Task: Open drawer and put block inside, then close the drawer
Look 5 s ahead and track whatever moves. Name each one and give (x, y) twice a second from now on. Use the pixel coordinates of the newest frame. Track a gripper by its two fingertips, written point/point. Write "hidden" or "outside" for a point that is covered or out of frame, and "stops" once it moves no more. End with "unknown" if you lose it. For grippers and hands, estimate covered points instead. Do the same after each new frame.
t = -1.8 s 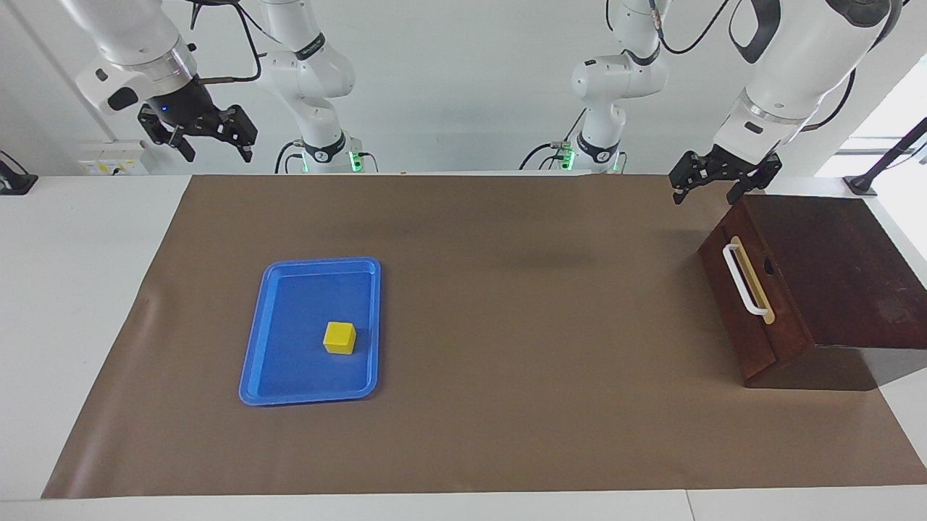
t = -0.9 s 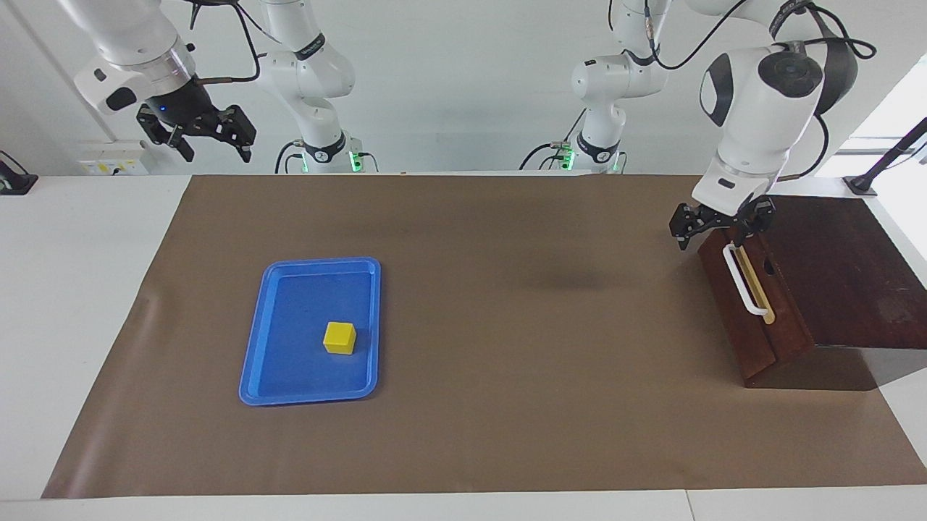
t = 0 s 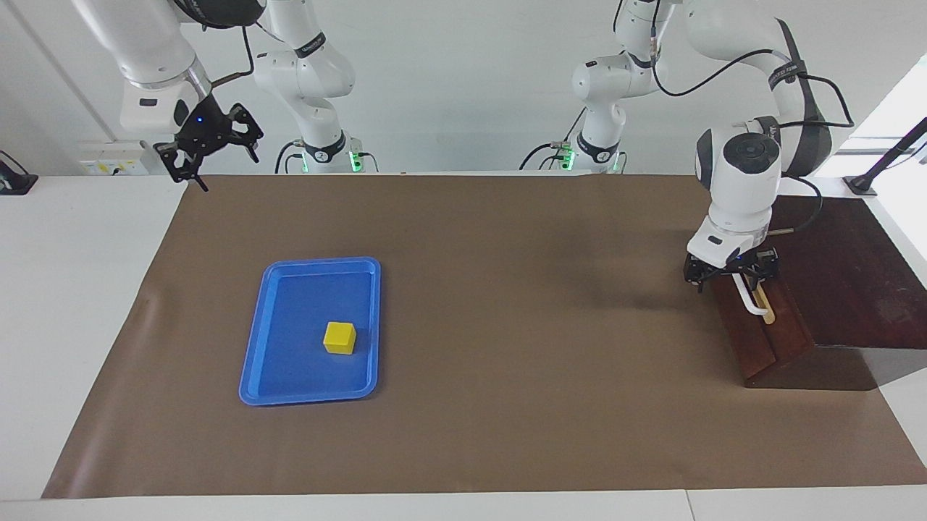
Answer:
wooden drawer with white handle: (804, 285) (804, 285) (777, 285) (747, 285) (730, 285) stops
robot's left gripper: (703, 290)/(752, 287) (700, 295)/(748, 293) (681, 303)/(727, 298) (629, 301)/(673, 295) (615, 300)/(659, 294) (611, 288)/(656, 280) (624, 259)/(670, 249) (637, 260)/(674, 240) (642, 264)/(663, 234) (636, 263)/(652, 232) (641, 266)/(645, 230)
robot's right gripper: (207, 189)/(253, 163) (234, 223)/(260, 188) (267, 259)/(284, 222) (287, 309)/(301, 272) (303, 333)/(316, 296) (311, 347)/(321, 311) (319, 349)/(327, 314) (327, 351)/(333, 315) (332, 352)/(338, 316) (334, 350)/(339, 319) (336, 346)/(340, 326)

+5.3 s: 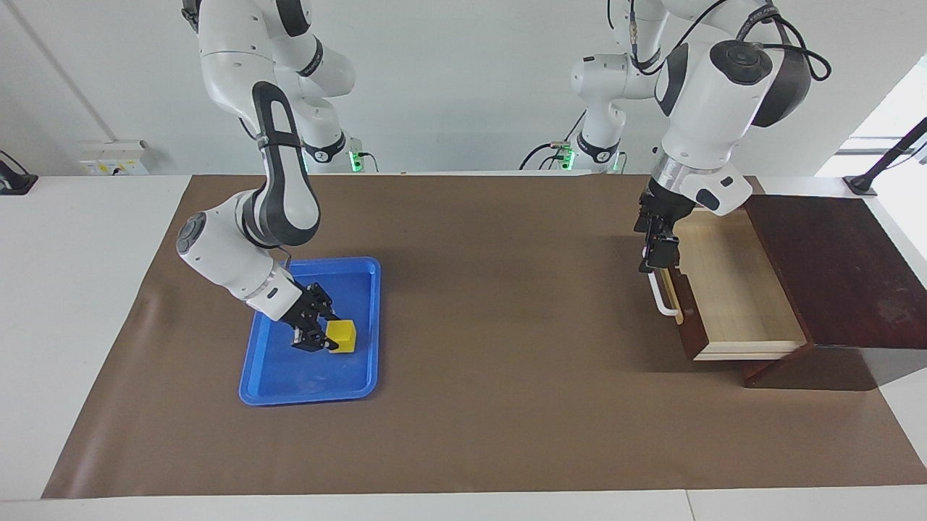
yellow block: (340, 336) (351, 310) (399, 283) (429, 270) (455, 260) (474, 254) (479, 252) (479, 252) (483, 252) (490, 252) (591, 256)
robot's left gripper: (645, 270)/(640, 233) (614, 283)/(605, 243) (577, 287)/(565, 247) (558, 282)/(548, 242) (524, 280)/(515, 242) (509, 279)/(502, 241) (497, 276)/(491, 239) (493, 269)/(490, 245) (494, 268)/(492, 247) (499, 268)/(495, 246) (594, 279)/(586, 255)
robot's right gripper: (336, 347)/(339, 326) (347, 323)/(349, 301) (394, 296)/(394, 274) (421, 286)/(420, 263) (455, 271)/(454, 249) (469, 267)/(469, 244) (480, 264)/(479, 241) (481, 264)/(481, 242) (482, 264)/(482, 241) (478, 270)/(481, 231) (475, 272)/(478, 233)

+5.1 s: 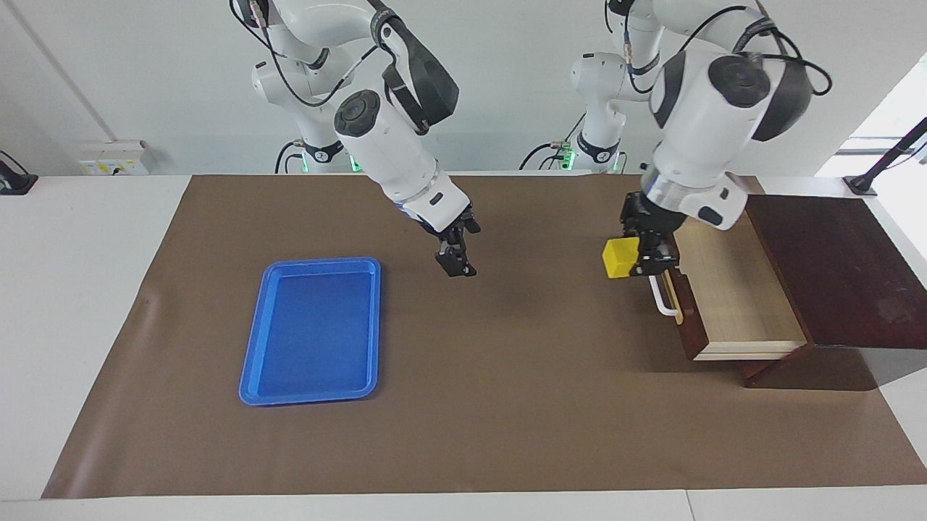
yellow block: (621, 258) (718, 252) (724, 264) (709, 266) (709, 267) (728, 268) (746, 268) hidden hidden hidden hidden
wooden drawer with white handle: (729, 285) (729, 285) (729, 285) (729, 285) (729, 285) (747, 285) (784, 285) (804, 285) stops
robot's left gripper: (639, 273)/(628, 249) (754, 269)/(742, 246) (732, 281)/(722, 260) (727, 283)/(713, 251) (661, 288)/(652, 250) (682, 295)/(672, 258) (763, 289)/(747, 253) (760, 275)/(756, 238) (676, 222)/(711, 200) (671, 206)/(715, 195) (685, 199)/(732, 194)
robot's right gripper: (471, 274)/(475, 235) (406, 288)/(425, 247) (329, 275)/(364, 239) (263, 205)/(312, 183) (225, 177)/(278, 170) (212, 172)/(264, 169) (207, 158)/(260, 156) stops

